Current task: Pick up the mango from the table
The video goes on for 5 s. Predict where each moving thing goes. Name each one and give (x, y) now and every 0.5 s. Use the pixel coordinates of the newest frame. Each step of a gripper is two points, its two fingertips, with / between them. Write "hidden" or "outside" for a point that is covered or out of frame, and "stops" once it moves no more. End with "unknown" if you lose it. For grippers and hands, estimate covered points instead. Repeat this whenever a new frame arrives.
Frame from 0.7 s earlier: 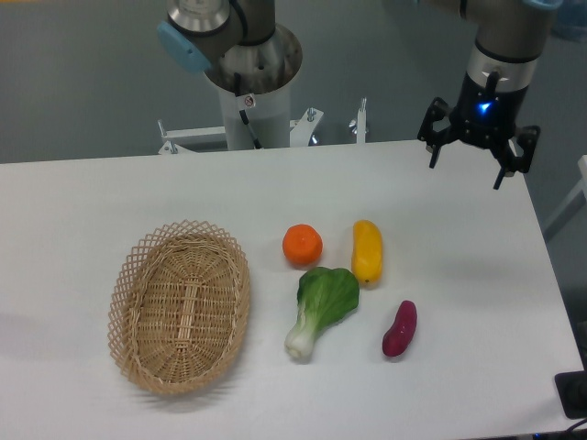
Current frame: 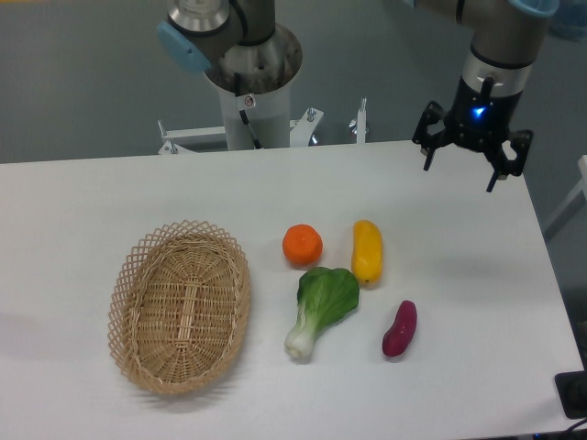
yellow mango: (368, 252) (368, 252) (368, 252) (368, 252) (368, 252) (368, 252) (368, 252) (369, 252) (377, 253) (390, 255) (384, 263)
gripper: (486, 187)/(429, 167) (467, 194)/(412, 179) (428, 224)/(376, 211) (401, 252)/(353, 241) (399, 260)/(351, 252) (390, 260)/(344, 251) (390, 261)/(345, 253) (383, 263)/(352, 257) (389, 265)/(362, 260) (414, 261)/(384, 258) (405, 271)/(373, 269)

